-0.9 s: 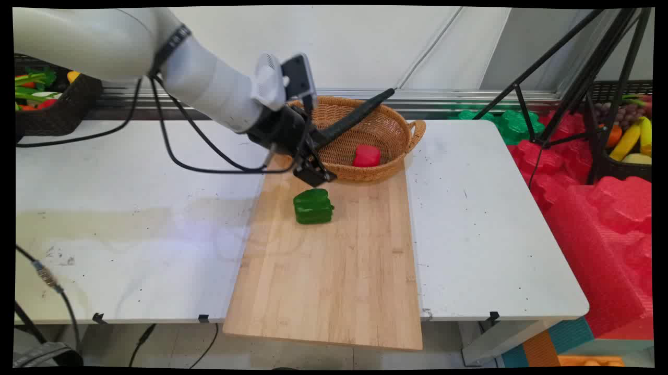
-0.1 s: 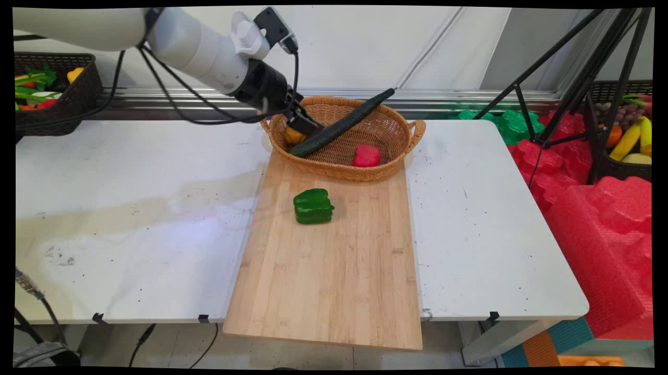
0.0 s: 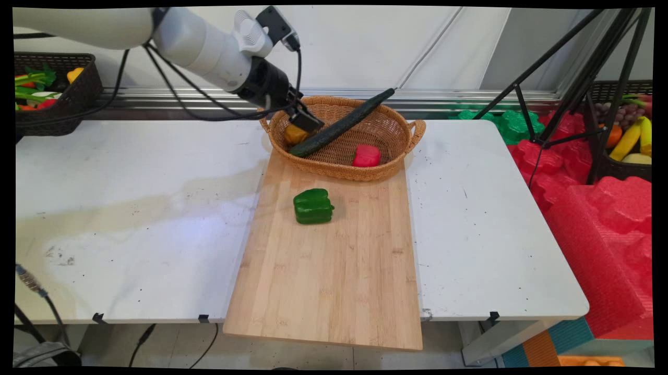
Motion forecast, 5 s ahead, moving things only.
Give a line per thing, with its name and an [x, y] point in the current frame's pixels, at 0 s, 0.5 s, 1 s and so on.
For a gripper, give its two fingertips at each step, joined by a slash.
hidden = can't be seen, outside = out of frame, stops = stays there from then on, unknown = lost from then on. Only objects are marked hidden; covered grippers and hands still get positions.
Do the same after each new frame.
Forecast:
long dark green cucumber: [342, 125] [342, 125] [342, 125] [342, 125] [343, 111] [344, 91] [345, 89] [339, 121] [328, 181] [325, 220] [324, 249]
black robot gripper: [322, 126]/[308, 117] [336, 125]/[322, 115] [347, 132]/[333, 122] [347, 135]/[335, 124] [346, 122]/[336, 112] [346, 102]/[335, 92] [345, 103]/[334, 91] [341, 137]/[328, 123] [332, 198]/[320, 183] [329, 236]/[318, 222] [328, 265]/[318, 250]

